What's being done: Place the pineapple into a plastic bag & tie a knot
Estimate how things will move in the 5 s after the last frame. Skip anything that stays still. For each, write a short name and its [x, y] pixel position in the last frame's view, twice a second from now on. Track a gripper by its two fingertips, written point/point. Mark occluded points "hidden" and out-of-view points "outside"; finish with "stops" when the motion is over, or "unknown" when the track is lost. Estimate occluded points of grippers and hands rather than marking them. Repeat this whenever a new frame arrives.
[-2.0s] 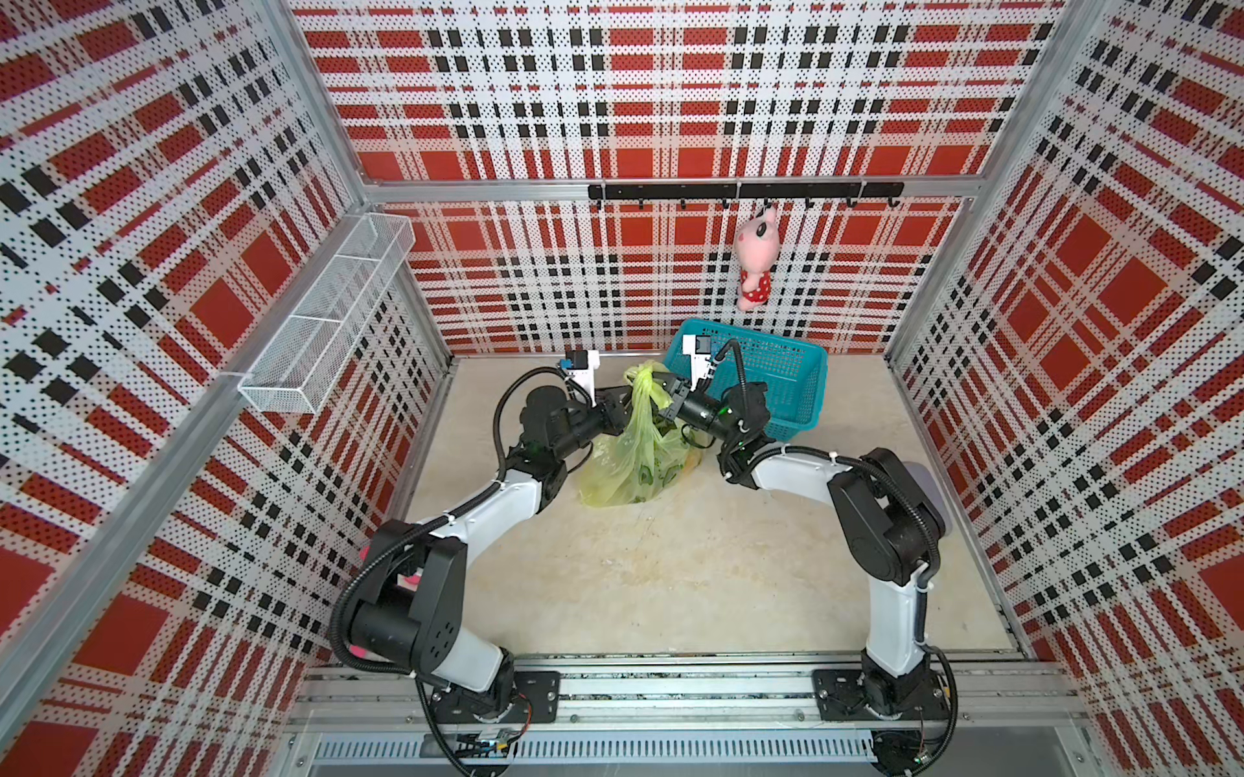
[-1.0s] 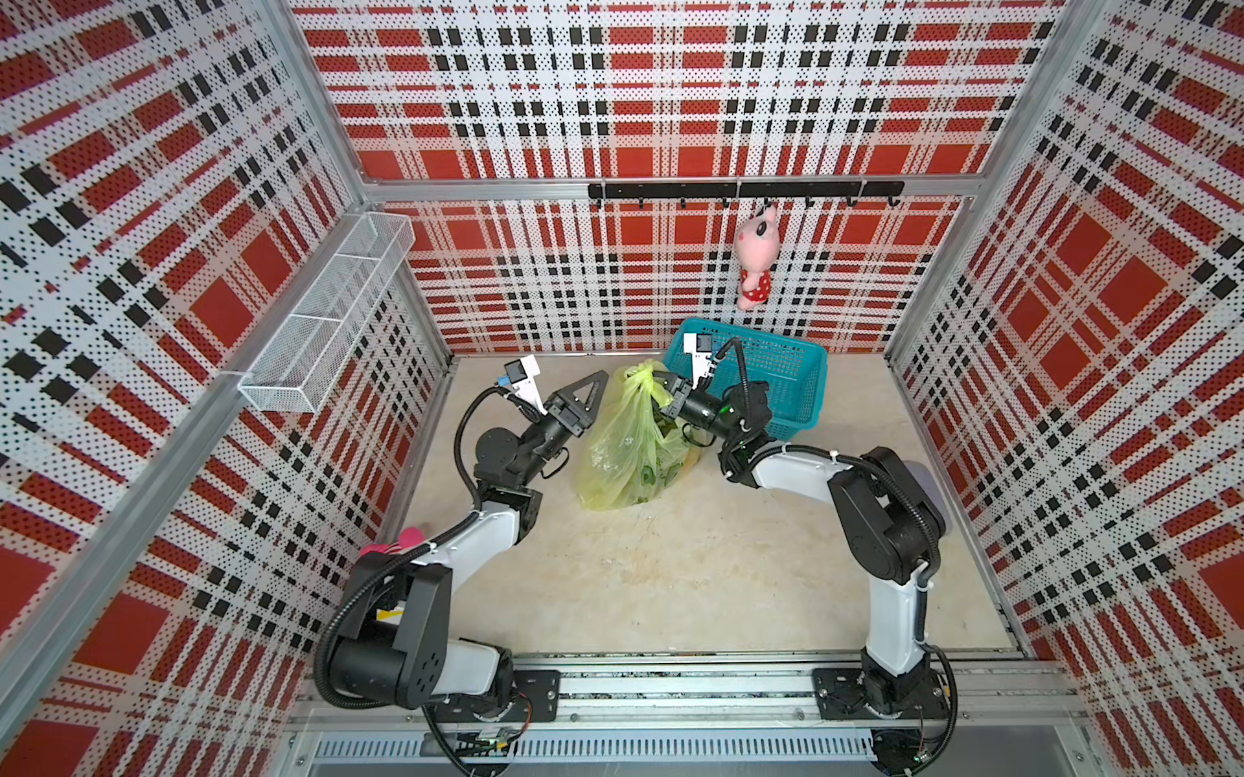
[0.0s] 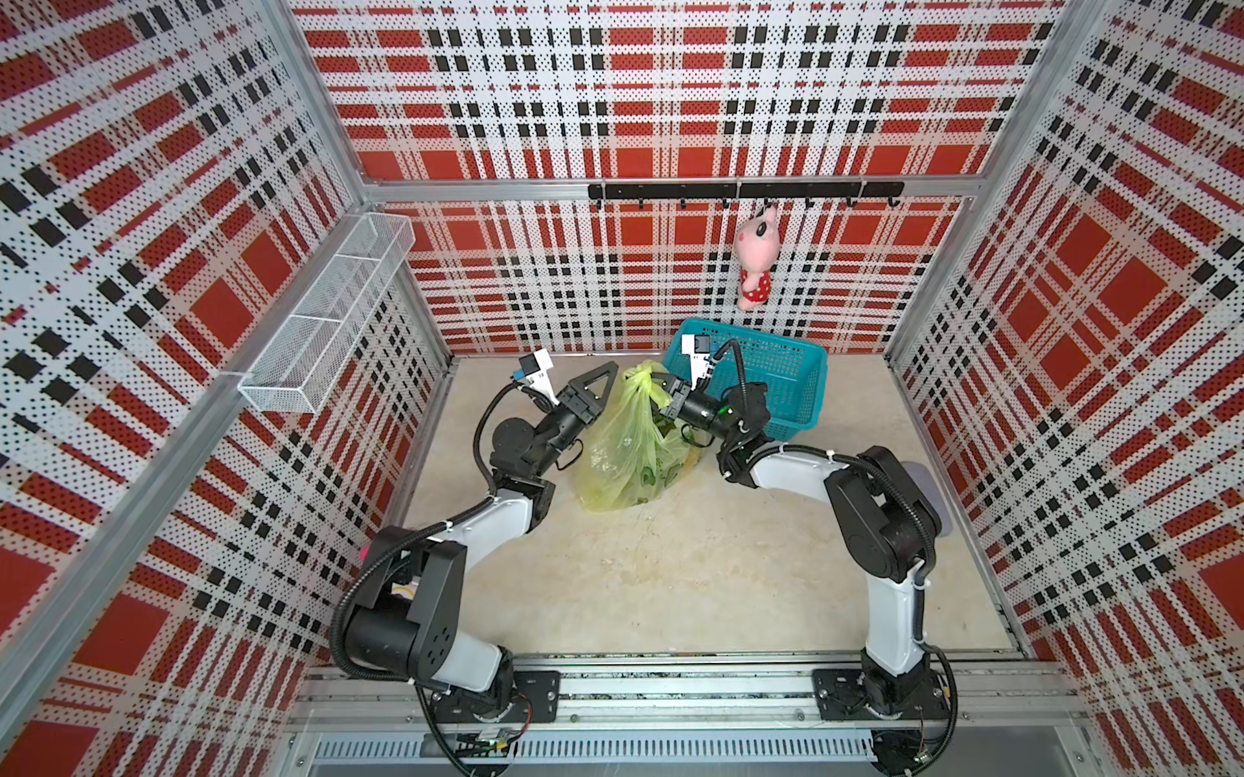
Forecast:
robot's left gripper: [612, 369]/[614, 365] [621, 368]/[625, 363] [626, 367]/[629, 364] [625, 365]/[626, 365] [620, 362]/[620, 362] [620, 363]/[620, 362] [621, 361]/[621, 361] [621, 361]/[621, 361] [611, 363]/[611, 362] [596, 370]/[597, 369] [571, 389]/[572, 389]
robot's right gripper: [628, 375]/[628, 375] [627, 375]/[627, 375] [624, 374]/[625, 374] [625, 374]/[625, 374] [637, 386]/[638, 386] [670, 400]/[672, 400] [662, 387]/[665, 389] [649, 399]/[650, 400] [671, 396]/[671, 396] [682, 403]/[682, 403] [690, 409]/[690, 409]

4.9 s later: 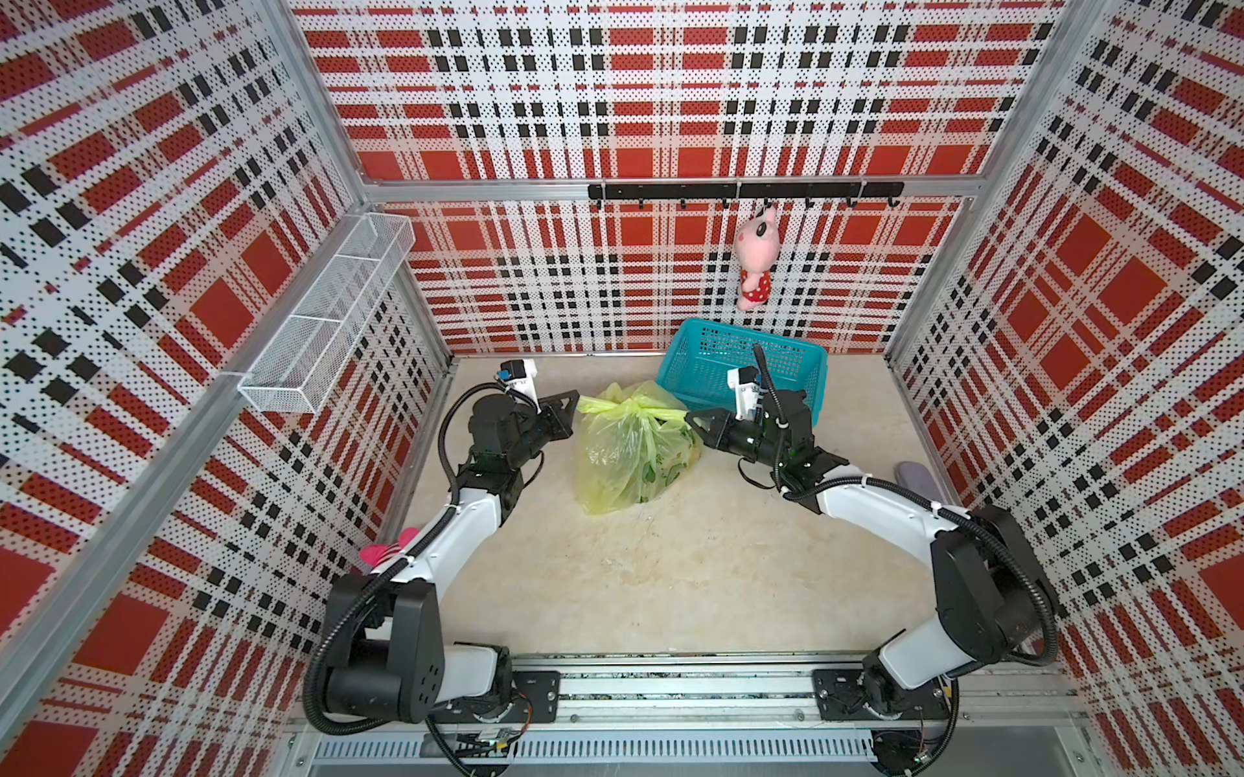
yellow-green plastic bag: [634, 447] [632, 451] [635, 455] [658, 466] [667, 469] [667, 468] [669, 461] stops
robot's left gripper: [572, 393]/[573, 393] [568, 397]/[569, 397] [552, 404]/[553, 404] [559, 410]/[560, 409] [569, 422]/[570, 422] [556, 406]/[583, 396] [590, 432]/[608, 426] [596, 393]/[597, 393] [594, 427]/[595, 427] [605, 421]/[606, 421] [595, 409]/[615, 408]
robot's right gripper: [690, 416]/[690, 416] [709, 408]/[710, 408] [728, 410]/[729, 410] [749, 416]/[749, 417] [753, 430]/[754, 431] [741, 424]/[742, 425] [739, 425]/[740, 425] [746, 398]/[747, 398] [764, 436]/[765, 436] [768, 435]/[768, 435] [759, 406]/[778, 409]

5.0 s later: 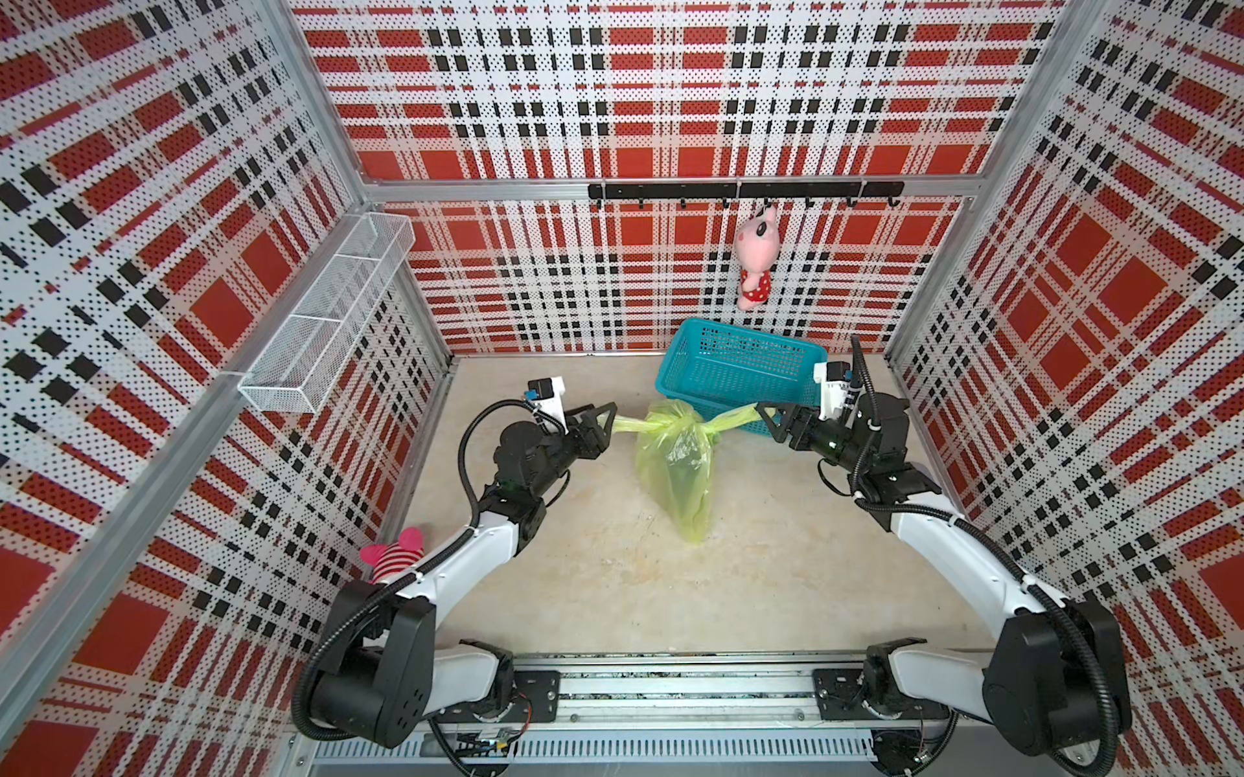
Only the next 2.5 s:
robot's left gripper: [594, 407]/[615, 407] [508, 380]/[548, 368] [445, 468]/[485, 436] [453, 473]/[500, 454] [472, 474]/[520, 463] [477, 454]/[525, 445]
robot's right gripper: [759, 405]/[780, 408] [798, 372]/[838, 378] [861, 436]/[911, 461] [846, 446]/[896, 462] [826, 456]/[874, 463] [826, 447]/[875, 455]

